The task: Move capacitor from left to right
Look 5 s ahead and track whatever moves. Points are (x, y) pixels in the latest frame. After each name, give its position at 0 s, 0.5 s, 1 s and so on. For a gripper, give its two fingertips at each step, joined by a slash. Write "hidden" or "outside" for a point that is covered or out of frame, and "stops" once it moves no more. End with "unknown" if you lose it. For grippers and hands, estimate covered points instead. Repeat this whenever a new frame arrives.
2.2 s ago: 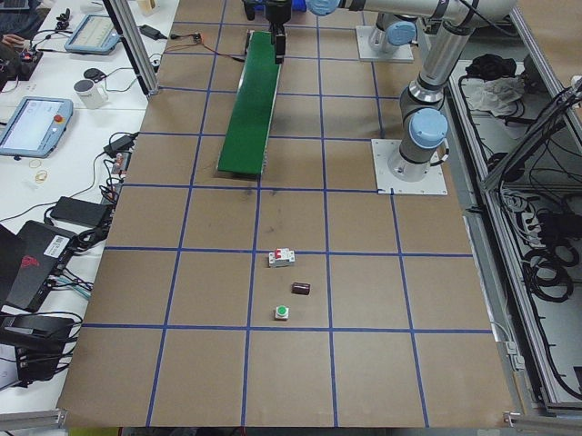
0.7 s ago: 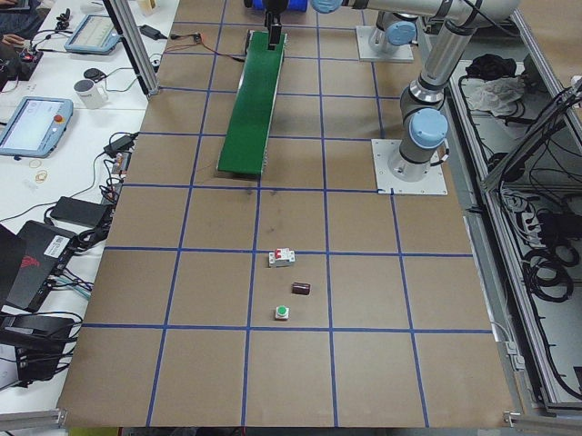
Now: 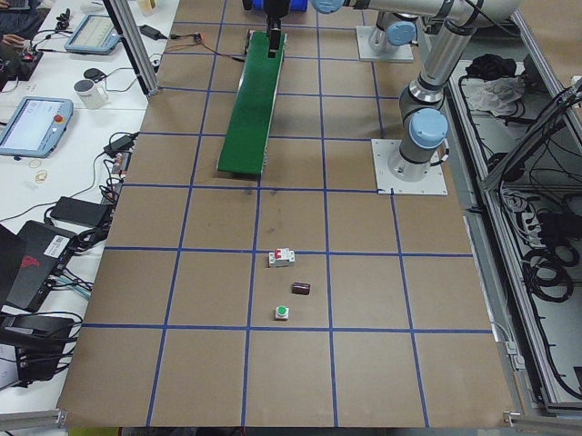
robot's left gripper: (272, 59)/(270, 40) (276, 87)/(272, 69) (287, 137)/(278, 117) (303, 188)/(292, 164) (299, 251)/(292, 222) (289, 278)/(285, 248) (285, 295)/(285, 265) (288, 299)/(288, 270) (300, 300)/(300, 271) stops

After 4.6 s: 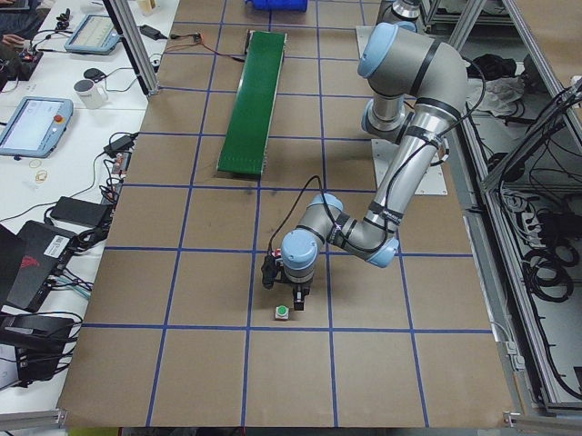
dark brown cylindrical capacitor: (301, 289) (301, 291) (301, 293) (302, 292) (295, 271) (268, 224) (254, 189) (241, 155) (235, 138) (239, 145) (241, 145)
robot's left gripper: (300, 302)/(301, 274) (299, 306)/(300, 278) (299, 305)/(300, 284) (300, 299)/(300, 289) (301, 281)/(301, 271) (273, 240)/(273, 230) (243, 180)/(244, 173) (236, 140)/(237, 133) (229, 145)/(232, 139) (237, 150)/(239, 144) (241, 149)/(243, 142)

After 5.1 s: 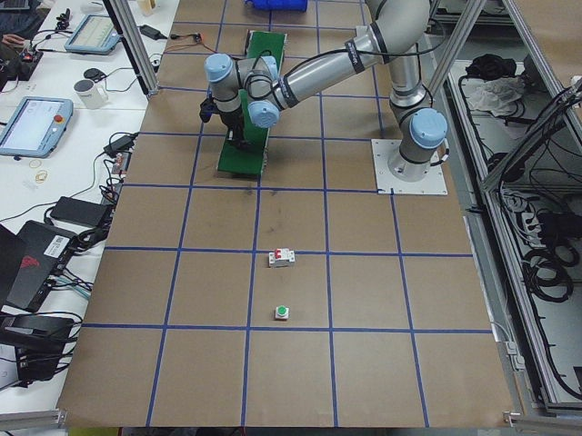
dark brown cylindrical capacitor: (241, 145) (242, 141) (242, 137) (243, 131) (245, 124) (247, 116) (248, 108) (250, 100) (252, 91) (253, 85) (255, 79)
robot's left gripper: (241, 149)/(243, 142) (238, 147)/(240, 140) (244, 124)/(247, 107) (273, 92)/(274, 75) (285, 71)/(286, 54) (281, 62)/(282, 43) stops
robot's right gripper: outside outside outside outside outside outside (271, 31)/(270, 21) (271, 38)/(268, 32) (270, 42)/(268, 36) (268, 45)/(267, 41) (268, 47)/(268, 43)

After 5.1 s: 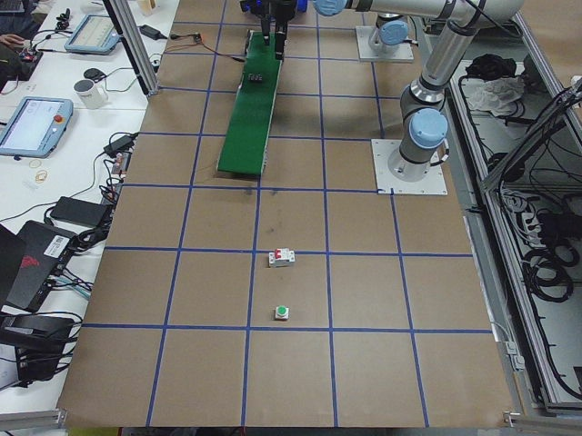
dark brown cylindrical capacitor: (256, 77) (257, 70) (259, 63) (260, 58) (259, 50) (257, 42) (256, 35) hidden hidden hidden hidden
robot's right gripper: (267, 48)/(268, 44) (266, 48)/(267, 44) (264, 48)/(266, 44) (264, 51)/(265, 47) (264, 54)/(265, 47) (265, 53)/(265, 50) (258, 32)/(258, 28) outside outside outside outside

